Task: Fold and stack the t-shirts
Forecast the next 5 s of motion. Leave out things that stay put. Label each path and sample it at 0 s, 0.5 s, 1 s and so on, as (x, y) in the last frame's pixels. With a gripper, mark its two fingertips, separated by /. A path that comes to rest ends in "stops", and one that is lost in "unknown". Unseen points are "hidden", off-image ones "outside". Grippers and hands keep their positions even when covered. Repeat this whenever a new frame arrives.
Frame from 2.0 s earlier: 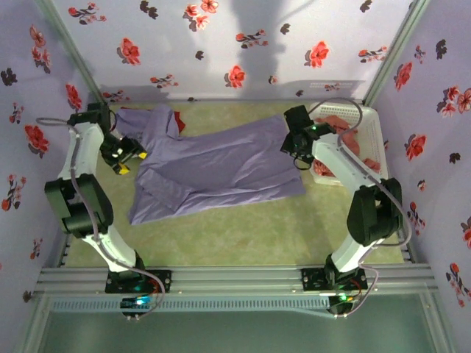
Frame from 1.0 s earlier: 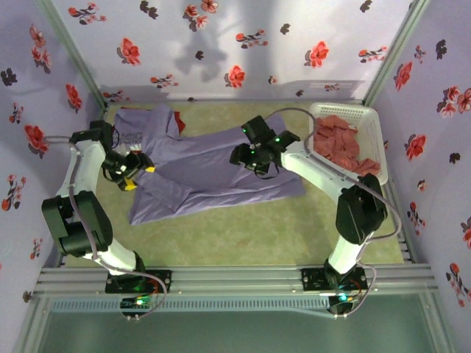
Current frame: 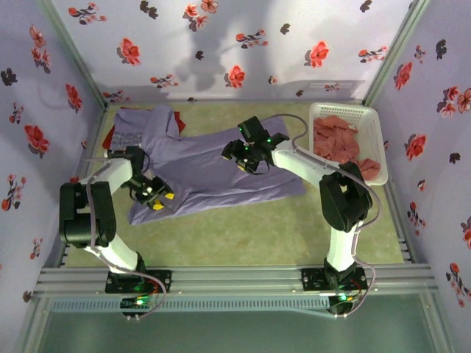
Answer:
robot's left gripper: (164, 205)/(171, 198) (169, 204)/(173, 200) (170, 195)/(171, 195) (167, 203)/(172, 198) (174, 208)/(179, 204) (176, 192)/(176, 192) (179, 161)/(179, 160) (180, 160)/(189, 156) (164, 194)/(165, 194) (156, 174)/(156, 174) (160, 162)/(160, 162)
robot's right gripper: (226, 157)/(238, 166) (232, 155)/(246, 164) (240, 164)/(254, 173) (236, 164)/(249, 173) (237, 162)/(250, 172) (241, 169)/(254, 178) (246, 167)/(259, 176) (246, 170)/(259, 178) (244, 172)/(257, 180) (246, 172)/(260, 180) (248, 172)/(262, 180)

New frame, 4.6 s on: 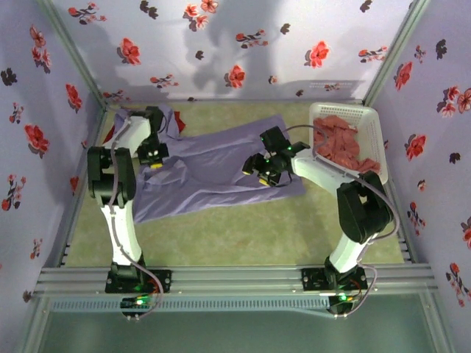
robot's left gripper: (156, 167)/(157, 167) (154, 170)/(159, 170) (153, 175)/(162, 174) (154, 175)/(164, 175) (158, 176)/(161, 176) (152, 174)/(162, 175) (154, 176)/(155, 176) (158, 170)/(158, 170) (162, 157)/(163, 157) (165, 147)/(176, 149) (168, 180)/(170, 179)
robot's right gripper: (247, 172)/(260, 180) (248, 172)/(262, 180) (247, 171)/(261, 179) (248, 172)/(261, 180) (249, 175)/(262, 183) (249, 175)/(262, 183) (249, 175)/(262, 183) (249, 175)/(262, 183) (250, 175)/(264, 183) (252, 179)/(266, 186) (239, 193)/(248, 196)

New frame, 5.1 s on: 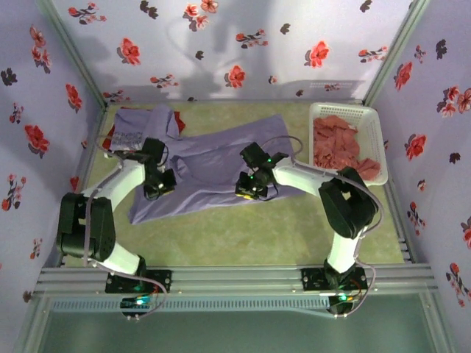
robot's left gripper: (170, 190)/(170, 190) (170, 201)/(171, 201) (167, 204)/(168, 204) (163, 205)/(163, 204) (170, 181)/(175, 178) (179, 177)/(186, 176) (184, 181)/(192, 180) (188, 185)/(191, 184) (185, 179)/(186, 179) (180, 175)/(181, 175) (177, 176)/(188, 174)
robot's right gripper: (239, 194)/(245, 196) (239, 198)/(239, 198) (237, 213)/(241, 214) (259, 183)/(272, 192) (276, 182)/(288, 190) (286, 188)/(297, 194) (287, 189)/(298, 194) (286, 189)/(298, 195) (283, 187)/(297, 194) (278, 185)/(292, 192) (269, 188)/(283, 196)

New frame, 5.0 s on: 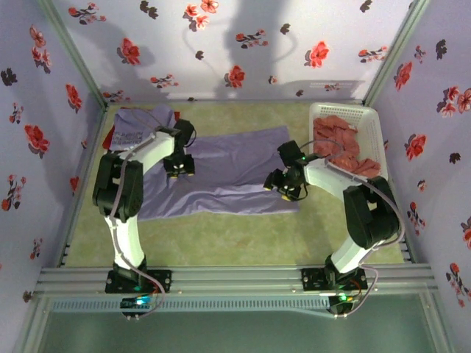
plain purple t-shirt: (208, 171) (208, 171) (208, 171) (208, 173) (208, 178) (208, 183) (208, 185) (208, 188) (209, 191) (209, 194) (210, 195)
robot's left gripper: (177, 176)/(188, 174) (170, 182)/(182, 180) (169, 194)/(171, 194) (171, 206)/(172, 205) (170, 213)/(170, 213) (168, 199)/(168, 198) (164, 207)/(165, 207) (164, 213)/(164, 213) (162, 200)/(163, 200) (156, 139)/(166, 137) (160, 127)/(170, 125)
robot's right gripper: (269, 188)/(282, 196) (273, 186)/(277, 188) (276, 181)/(280, 183) (278, 207)/(282, 208) (283, 219)/(287, 220) (277, 204)/(280, 205) (273, 209)/(276, 211) (273, 218)/(277, 220) (273, 201)/(279, 205) (263, 161)/(271, 165) (268, 165)/(276, 169)

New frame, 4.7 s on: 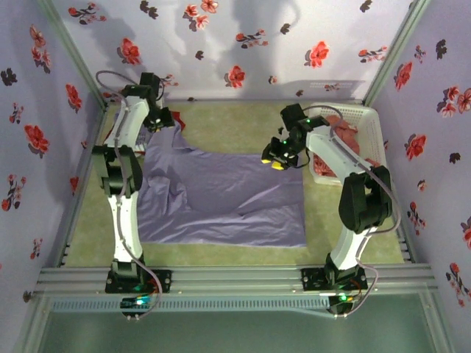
plain purple t-shirt: (210, 195) (210, 195) (210, 195) (210, 195) (210, 195) (210, 196) (210, 196) (210, 198) (210, 198) (210, 198) (211, 204)
robot's left gripper: (159, 129)/(169, 127) (159, 123)/(170, 120) (160, 117)/(170, 114) (168, 117)/(170, 117) (169, 116)/(169, 116) (163, 127)/(163, 127) (161, 133)/(162, 133) (160, 140)/(161, 140) (157, 142)/(158, 142) (150, 140)/(151, 140) (146, 158)/(146, 158)
robot's right gripper: (265, 162)/(273, 166) (269, 166)/(278, 170) (270, 167)/(280, 171) (272, 168)/(281, 172) (278, 162)/(290, 168) (282, 145)/(290, 150) (280, 146)/(288, 150) (280, 149)/(288, 153) (282, 152)/(285, 154) (286, 157)/(287, 157) (287, 168)/(287, 168)

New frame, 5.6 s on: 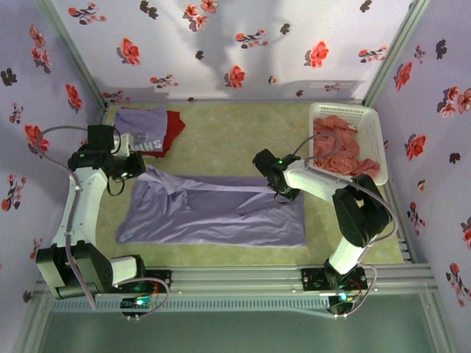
robot's left gripper: (142, 168)/(143, 168) (140, 172)/(140, 172) (140, 184)/(140, 184) (140, 193)/(140, 193) (141, 189)/(142, 189) (142, 183)/(143, 183) (145, 173)/(145, 172) stops
robot's right gripper: (289, 188)/(289, 189) (288, 200)/(289, 201) (289, 200)/(299, 208) (288, 201)/(299, 208) (241, 184)/(253, 190) (174, 182)/(184, 187) (172, 195)/(184, 199) (165, 196)/(178, 192) (158, 199)/(169, 194) (160, 198)/(168, 194) (162, 195)/(169, 192)

